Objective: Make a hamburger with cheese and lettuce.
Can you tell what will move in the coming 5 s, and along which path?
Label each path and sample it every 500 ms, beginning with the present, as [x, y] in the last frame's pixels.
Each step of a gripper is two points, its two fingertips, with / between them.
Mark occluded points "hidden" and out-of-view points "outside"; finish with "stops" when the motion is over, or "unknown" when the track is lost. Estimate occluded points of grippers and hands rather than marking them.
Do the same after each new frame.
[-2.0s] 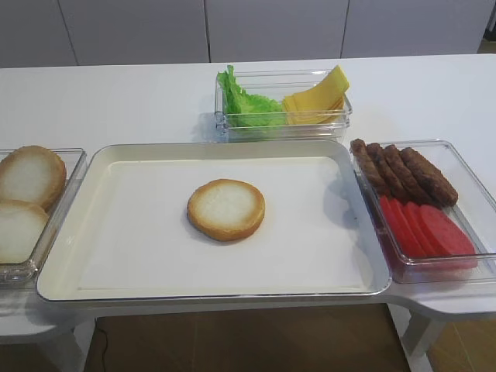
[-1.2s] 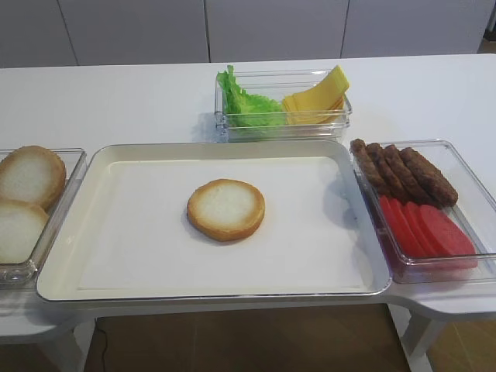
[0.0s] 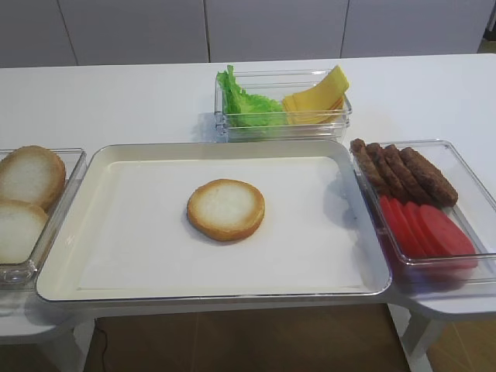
robot's right gripper: outside outside outside [279, 7]/[304, 18] [222, 56]/[246, 66] [221, 63]/[243, 71] [226, 72]/[242, 78] [234, 78]/[239, 80] [239, 74]/[239, 75] [239, 72]/[242, 72] [235, 74]/[247, 76]

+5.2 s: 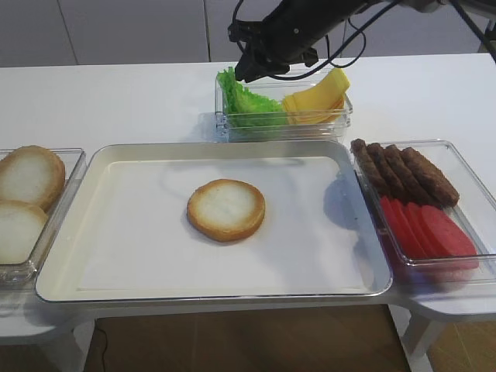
green lettuce leaf: [244, 99] [244, 99] [244, 99] [244, 99] [245, 97] [247, 93] [254, 72] [264, 57] [281, 55] [306, 86] [322, 142]
robot's right gripper: [238, 74]/[244, 76] [230, 65]/[239, 68] [230, 65]/[240, 68] [230, 71]/[239, 74] [239, 74]/[239, 75] [251, 68]/[251, 68] [252, 35]/[253, 35] [258, 18]/[259, 18] [279, 3]/[279, 3] [304, 27]/[304, 28] [319, 96]/[319, 96]

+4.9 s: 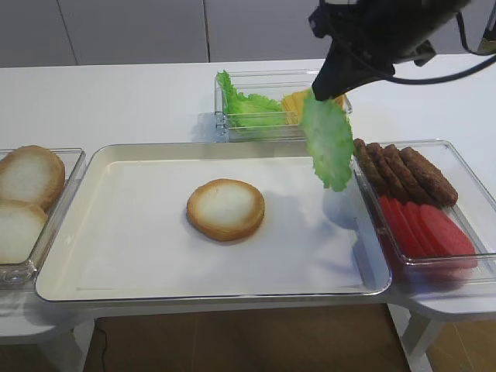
green lettuce leaf: [328, 139] [289, 155] [272, 165] [255, 174] [249, 186] [242, 191] [233, 198] [222, 206] stops
robot's right gripper: [320, 90]/[320, 90] [285, 107]/[285, 107] [272, 112]/[273, 112] [246, 133]/[246, 133] [223, 143]/[223, 143] [208, 150]/[208, 150] [211, 158]/[215, 158] [199, 158]/[232, 160] [324, 120]/[360, 119] [455, 91]/outside outside

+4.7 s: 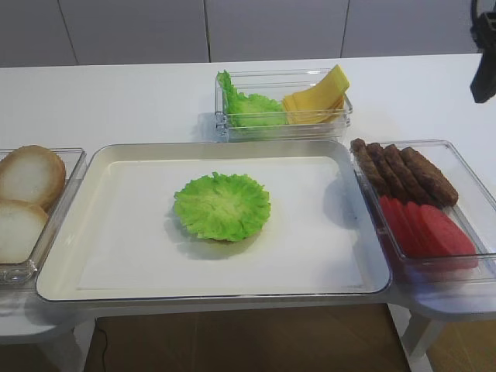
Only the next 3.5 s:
robot's right gripper: [479, 89]/outside outside outside stops

